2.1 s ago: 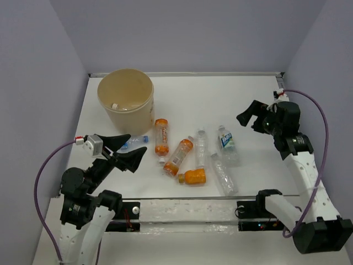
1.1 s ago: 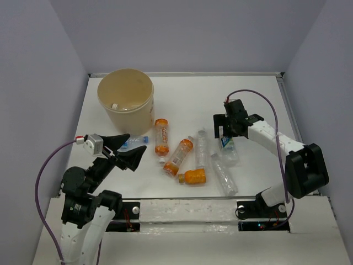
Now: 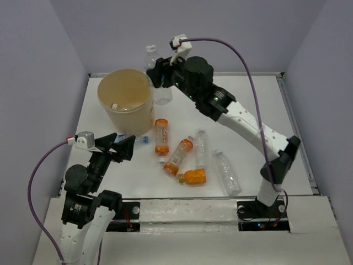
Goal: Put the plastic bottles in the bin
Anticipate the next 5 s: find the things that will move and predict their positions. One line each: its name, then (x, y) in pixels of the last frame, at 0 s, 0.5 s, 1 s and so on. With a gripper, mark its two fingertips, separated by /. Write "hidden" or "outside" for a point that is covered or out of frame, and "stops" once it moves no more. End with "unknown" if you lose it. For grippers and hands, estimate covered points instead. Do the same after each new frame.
clear bottle with blue-green label: (158, 76) (135, 88) (133, 103) (136, 103) (136, 103) (136, 103) hidden hidden (136, 103) stops
tall orange-labelled bottle: (162, 140) (162, 140) (162, 140) (162, 140) (162, 140) (164, 138) (156, 100) (135, 79) (113, 81) (124, 105) (132, 105)
large clear bottle: (227, 173) (226, 174) (225, 174) (227, 174) (225, 174) (228, 174) (229, 171) (228, 159) (223, 138) (187, 86) (148, 65)
robot's left gripper: (116, 133)/(134, 135) (115, 134)/(132, 134) (134, 129)/(150, 129) (157, 130)/(175, 130) (155, 135)/(171, 135) (162, 132)/(171, 132) (161, 96)/(173, 94) (106, 66)/(118, 61) (105, 75)/(116, 71) (92, 65)/(113, 55) (91, 117)/(108, 107)
robot's right gripper: (149, 69)/(162, 64) (115, 78)/(132, 69) (176, 79)/(193, 74) (210, 143)/(225, 141) (214, 149)/(231, 149) (213, 161)/(230, 163) (219, 160)/(229, 162) (222, 147)/(233, 150) (217, 126)/(227, 127) (179, 73)/(189, 72) (138, 52)/(147, 49)

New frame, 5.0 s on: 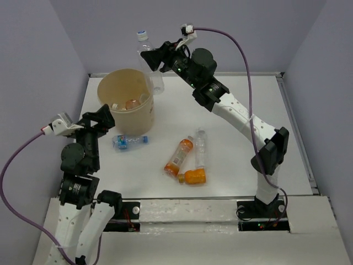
large clear bottle: (151, 63) (117, 82) (129, 99) stops
small bottle with blue cap and label: (130, 142) (130, 142) (130, 142) (130, 142) (131, 142) (133, 143) (132, 141) (125, 128) (116, 84) (113, 101) (113, 99)
slim clear bottle with white cap: (201, 149) (201, 149) (201, 149) (201, 149) (201, 149) (201, 149) (201, 148) (207, 146) (213, 136) (197, 109) (151, 74)
robot's left gripper: (89, 113)/(107, 104) (97, 143)/(110, 130) (112, 155)/(120, 139) (116, 154)/(119, 137) (114, 152)/(117, 135) (114, 144)/(116, 134) (112, 141)/(115, 133) (97, 117)/(103, 110) (88, 76)/(97, 68) (85, 77)/(103, 65) (89, 113)/(107, 105)
robot's right gripper: (141, 53)/(151, 50) (107, 72)/(119, 66) (123, 88)/(138, 78) (177, 129)/(191, 120) (192, 147)/(207, 142) (197, 149)/(215, 148) (197, 144)/(212, 145) (203, 139)/(215, 141) (209, 131)/(221, 131) (190, 101)/(202, 101) (141, 66)/(153, 61)

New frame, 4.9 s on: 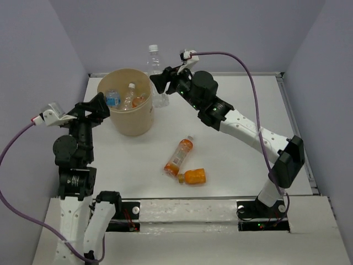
slim clear bottle with white cap: (158, 77) (127, 65) (111, 91) stops
tall orange-labelled bottle: (179, 156) (179, 156) (179, 156) (179, 156) (179, 156) (179, 154) (137, 92) (122, 68) (127, 73) (128, 78) (128, 81)
short orange bottle: (192, 177) (192, 177) (192, 177) (192, 177) (192, 177) (192, 177) (192, 177) (192, 177) (191, 178) (189, 177) (173, 160)
robot's left gripper: (84, 100)/(102, 91) (113, 135)/(129, 130) (123, 135)/(138, 133) (155, 139)/(171, 141) (176, 144)/(193, 150) (179, 143)/(190, 147) (132, 81)/(146, 78) (114, 60)/(126, 55) (118, 65)/(133, 60) (119, 72)/(137, 67) (100, 67)/(120, 60)
robot's right gripper: (152, 74)/(163, 70) (119, 66)/(130, 60) (123, 81)/(137, 70) (184, 122)/(197, 116) (207, 158)/(222, 155) (204, 172)/(219, 168) (196, 180)/(210, 170) (190, 180)/(203, 166) (190, 185)/(199, 169) (188, 184)/(194, 172) (174, 168)/(181, 155)

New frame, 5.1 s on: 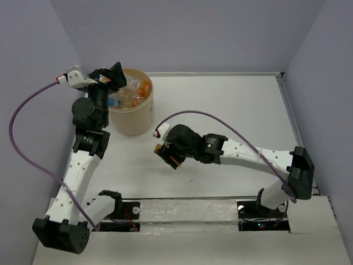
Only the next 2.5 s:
short orange bottle: (169, 156) (119, 99) (126, 89) (128, 90) stops
robot's left gripper: (97, 69)/(117, 62) (79, 123)/(97, 116) (82, 135)/(100, 127) (80, 136)/(98, 127) (78, 133)/(96, 126) (96, 140)/(112, 137)
robot's right gripper: (167, 161)/(175, 148) (112, 102)/(125, 91) (120, 92)/(133, 83) (117, 90)/(135, 78) (158, 118)/(173, 103) (213, 140)/(228, 131)

